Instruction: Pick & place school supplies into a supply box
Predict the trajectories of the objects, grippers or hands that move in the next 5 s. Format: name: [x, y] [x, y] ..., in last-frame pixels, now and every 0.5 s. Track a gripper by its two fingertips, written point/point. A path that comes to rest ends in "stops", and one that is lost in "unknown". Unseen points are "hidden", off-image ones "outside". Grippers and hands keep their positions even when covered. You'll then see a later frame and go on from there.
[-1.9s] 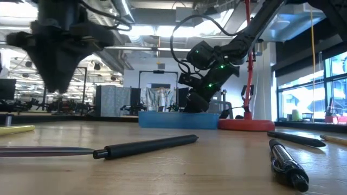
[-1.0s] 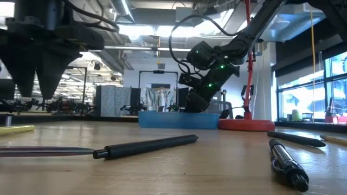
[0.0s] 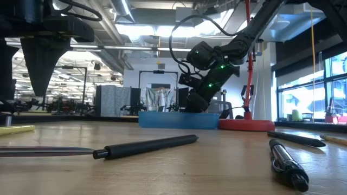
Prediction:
yellow pen: [6, 131] [6, 131] [6, 131] [12, 131] [22, 131] [35, 128] [100, 105] [161, 89] [173, 93] [170, 106] [171, 111]
robot's left gripper: [8, 94]/[39, 94] outside/[28, 106] outside outside/[2, 138] outside/[5, 138] [5, 133]/[11, 135] [99, 97]/[101, 98] [157, 92]/[158, 92] [163, 99]/[164, 99] [160, 111]/[160, 111] [161, 116]/[161, 116]
robot's right gripper: [180, 121]/[181, 120] [179, 122]/[180, 120] [179, 122]/[181, 120] [180, 123]/[181, 121] [179, 116]/[181, 115] [191, 112]/[189, 112] [206, 115]/[200, 116] [221, 104]/[217, 107] [245, 90]/[240, 96] [271, 98]/[268, 107] [271, 109]/[273, 115]

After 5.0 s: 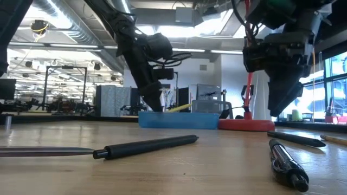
matte black pen: [296, 139] [296, 139] [296, 139] [296, 139] [304, 138] [301, 136] [294, 133] [274, 124] [239, 112] [215, 112] [190, 111]
robot's left gripper: [161, 116]/[161, 116] [161, 116]/[161, 116] [161, 115]/[162, 117] [161, 115]/[162, 117] [161, 115]/[162, 117] [160, 115]/[161, 117] [160, 115]/[161, 117] [156, 104]/[157, 106] [123, 94]/[126, 93] [102, 78]/[106, 77] [63, 73]/[71, 74]
robot's right gripper: [271, 109]/[273, 115] [268, 112]/[272, 117] [274, 126]/[280, 129] [272, 137]/[279, 140] [273, 140]/[272, 139] [272, 137]/[268, 135] [271, 136]/[269, 135] [260, 131]/[258, 130] [205, 97]/[204, 96] [177, 84]/[177, 83] [176, 108]/[176, 107]

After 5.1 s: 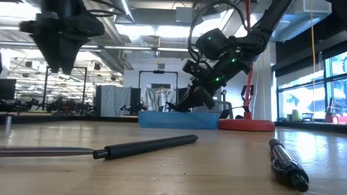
orange paintbrush: hidden hidden hidden hidden hidden hidden hidden [43, 100] [118, 84] [165, 76] [181, 81]
robot's left gripper: [57, 72]/[66, 74] outside outside outside outside outside outside outside/[2, 99] [96, 84]/[97, 84] [146, 87]/[147, 87] [159, 96]/[159, 96]
robot's right gripper: [176, 110]/[176, 109] [177, 111]/[177, 110] [176, 112]/[177, 109] [176, 112]/[176, 109] [176, 112]/[176, 109] [176, 112]/[177, 109] [173, 101]/[173, 99] [175, 90]/[172, 88] [193, 102]/[192, 101] [235, 105]/[234, 106] [271, 107]/[270, 109]

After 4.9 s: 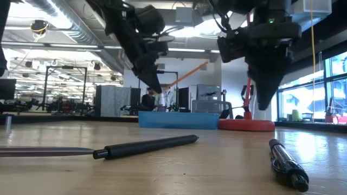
orange paintbrush: [181, 79] [180, 90] [179, 102] [183, 103] [182, 103] hidden hidden hidden hidden hidden hidden
yellow wooden pencil: hidden hidden hidden hidden hidden hidden hidden hidden [335, 135] [294, 137] [259, 136]
robot's left gripper: [159, 92]/[159, 92] [157, 111]/[157, 111] [155, 114]/[155, 114] [152, 116]/[152, 116] [150, 117]/[150, 117] [149, 117]/[149, 117] [144, 118]/[144, 119] [144, 118]/[144, 118] [162, 95]/[162, 95] [143, 73]/[142, 72] [122, 98]/[121, 96]
robot's right gripper: [264, 107]/[263, 109] [319, 109]/[321, 109] outside outside outside outside outside outside outside [282, 138]/[282, 137] [253, 137]/[254, 137]

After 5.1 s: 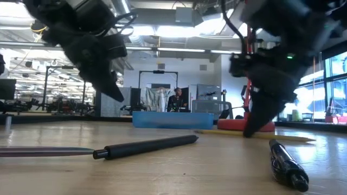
yellow wooden pencil: [255, 135] [211, 124] [199, 118] [186, 107] [183, 96] [181, 98] [179, 102] [177, 110] hidden hidden hidden
robot's left gripper: [122, 101]/[121, 99] [133, 109]/[132, 107] [147, 117]/[145, 115] [133, 132]/[130, 132] [122, 140]/[119, 139] [121, 141]/[119, 139] [122, 140]/[120, 138] [122, 140]/[120, 138] [115, 103]/[112, 99] [111, 64]/[107, 60] [95, 70]/[90, 64]
robot's right gripper: [246, 136]/[246, 136] [204, 123]/[204, 123] [193, 117]/[194, 117] [182, 106]/[183, 107] [177, 95]/[177, 95] [181, 99]/[181, 99] [178, 99]/[178, 99] [178, 112]/[178, 112] [179, 114]/[180, 113] [172, 106]/[175, 106] [164, 85]/[166, 85]

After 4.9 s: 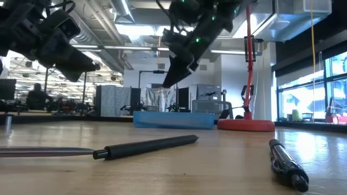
glossy black click pen: [287, 164] [287, 164] [287, 164] [289, 165] [299, 167] [271, 160] [231, 118] [186, 96] [175, 99] [175, 104] [171, 111]
robot's left gripper: [97, 68]/[92, 62] [89, 69]/[83, 62] [93, 70]/[89, 64] [92, 71]/[88, 66] [92, 72]/[88, 66] [92, 72]/[88, 66] [92, 73]/[88, 68] [91, 74]/[87, 69] [91, 74]/[87, 69] [94, 75]/[91, 70] [94, 74]/[91, 69]
robot's right gripper: [164, 87]/[166, 87] [231, 86]/[221, 88] [268, 49]/[244, 58] [294, 131]/[259, 125] [305, 166]/[273, 158] [292, 164]/[281, 161] [253, 112]/[247, 110] [180, 97]/[180, 96] [175, 102]/[175, 101] [174, 103]/[175, 103] [174, 114]/[175, 113]

